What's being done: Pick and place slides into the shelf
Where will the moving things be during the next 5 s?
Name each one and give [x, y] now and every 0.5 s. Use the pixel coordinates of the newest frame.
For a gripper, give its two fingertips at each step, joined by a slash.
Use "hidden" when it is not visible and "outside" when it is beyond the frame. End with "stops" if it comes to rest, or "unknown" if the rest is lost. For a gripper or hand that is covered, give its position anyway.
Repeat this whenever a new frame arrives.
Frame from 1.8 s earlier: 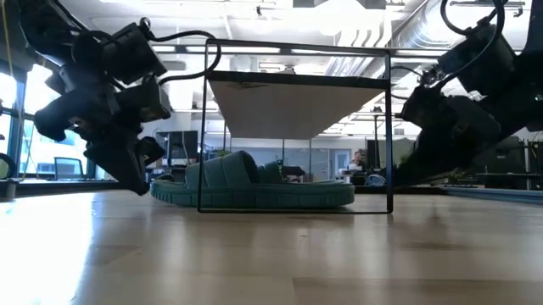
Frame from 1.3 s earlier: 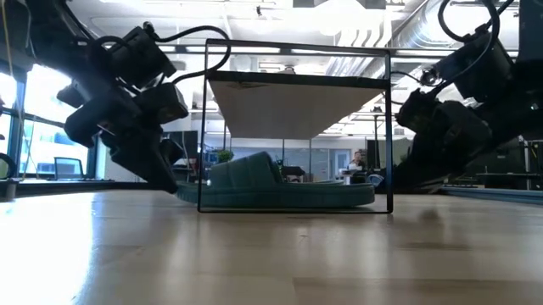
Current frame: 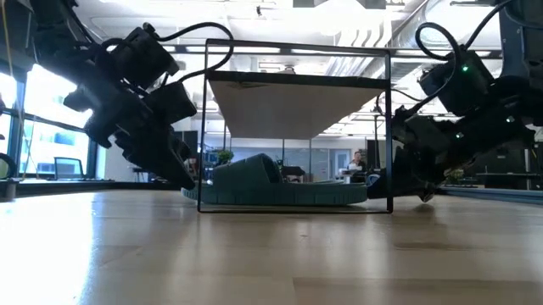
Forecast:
robot's left gripper: [195, 191]/[195, 191] [185, 196]/[185, 196] [181, 205]/[181, 205] [173, 211]/[173, 211] [164, 215]/[164, 215] [180, 200]/[180, 200] [187, 195]/[187, 195] [170, 204]/[170, 204] [188, 182]/[188, 182] [196, 196]/[196, 196] [202, 203]/[202, 203]
robot's right gripper: [368, 196]/[368, 196] [385, 182]/[385, 182] [366, 190]/[366, 190] [356, 190]/[356, 190] [358, 194]/[358, 194] stops

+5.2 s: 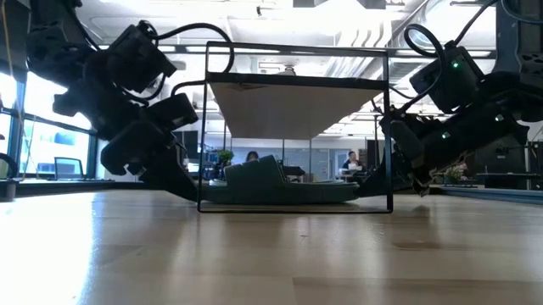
robot's left gripper: [203, 204]/[203, 204] [197, 206]/[197, 206] [184, 156]/[184, 156] [93, 57]/[93, 57] outside outside outside outside outside outside outside
robot's right gripper: [358, 195]/[358, 195] [367, 203]/[367, 203] [383, 188]/[383, 188] [385, 163]/[385, 163] [389, 146]/[389, 146] stops

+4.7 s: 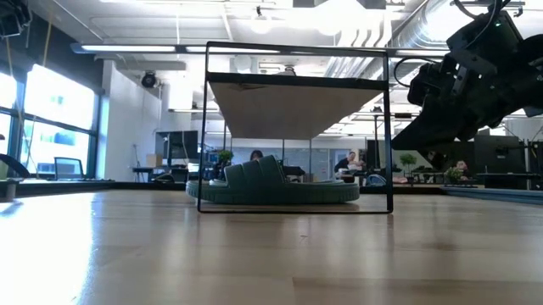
green slide sandal: hidden hidden hidden hidden hidden [68, 165] [58, 143] [64, 147] [69, 159] [73, 170] [75, 178]
robot's left gripper: outside outside outside outside outside outside [18, 73]/[18, 73] [52, 95]/[52, 95] [56, 124]/[57, 124] [47, 138]/[50, 135] [39, 146]/[47, 138]

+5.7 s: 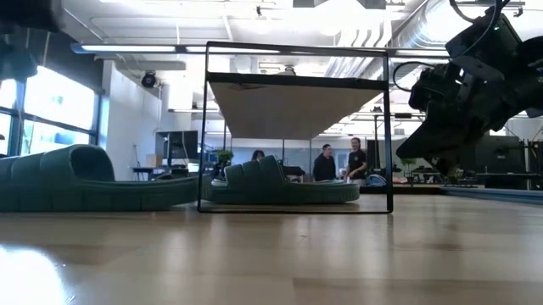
green slide sandal: [272, 186] [272, 186] [272, 186] [272, 186] [272, 186] [290, 185] [305, 185] [307, 185] [313, 184] stops
green slide sandal: [78, 185] [78, 185] [78, 185] [96, 185] [126, 185] [167, 186] [200, 186] [205, 186] [213, 186] [219, 187] [224, 187]
black metal shelf with wooden top: [294, 127] [294, 127] [294, 127] [294, 127] [294, 127] [309, 126] [321, 125] stops
robot's left gripper: outside outside outside outside outside [46, 203]/[46, 203] [94, 199]/[93, 199] [90, 201]/[89, 201] [100, 197]/[99, 197] [102, 196]/[102, 196] [110, 192]/[110, 192]
robot's right gripper: [398, 154]/[398, 154] [399, 157]/[399, 157] [397, 157]/[397, 157] [398, 158]/[398, 158] [397, 172]/[397, 172] [395, 173]/[395, 173] [397, 178]/[397, 178] [430, 166]/[430, 166] [433, 133]/[433, 133] [435, 136]/[435, 136] [427, 138]/[427, 138]

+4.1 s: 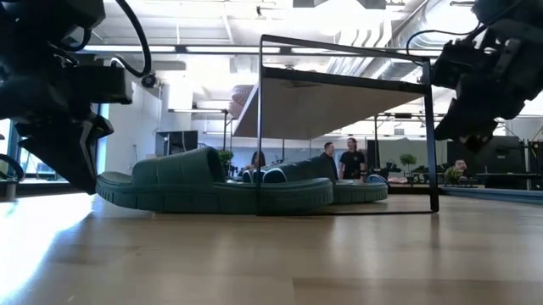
green slide sandal: [215, 186] [220, 187] [225, 187] [232, 187] [236, 187] [237, 187] [238, 187] [238, 187] [238, 187] [245, 187] [256, 188]
black metal shelf with wooden top: [329, 125] [326, 125] [324, 125] [322, 125] [322, 125] [320, 125] [319, 125] stops
robot's left gripper: [100, 197]/[99, 197] [105, 195]/[105, 195] [111, 191]/[110, 191] [122, 185]/[122, 185] [129, 185]/[129, 185] [124, 216]/[124, 216] [86, 191]/[86, 191] [128, 176]/[128, 176] [115, 184]/[115, 184] [136, 200]/[136, 200] [138, 202]/[137, 202]
robot's right gripper: [435, 135]/[435, 135] [433, 138]/[433, 138] [427, 137]/[427, 137] [427, 137]/[427, 137] [428, 135]/[428, 135] [427, 134]/[427, 134] [425, 133]/[425, 133] [424, 131]/[424, 131] [423, 132]/[423, 132] [424, 131]/[424, 131] [417, 132]/[417, 132]

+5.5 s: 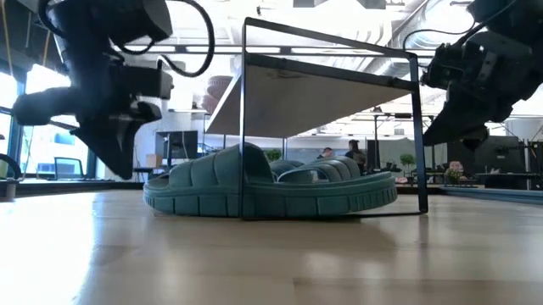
robot's left gripper: [130, 183]/[130, 183] [157, 164]/[157, 164] [163, 161]/[163, 161] [166, 159]/[166, 159] [168, 158]/[168, 158] [167, 158]/[167, 158] stops
robot's right gripper: [422, 141]/[422, 141] [423, 156]/[423, 156] [393, 177]/[393, 177] [372, 191]/[372, 191] [352, 183]/[352, 183] [336, 184]/[336, 184] [352, 177]/[352, 177] [357, 167]/[357, 176] [351, 163]/[352, 175] [356, 155]/[358, 165] [362, 172]/[365, 176]

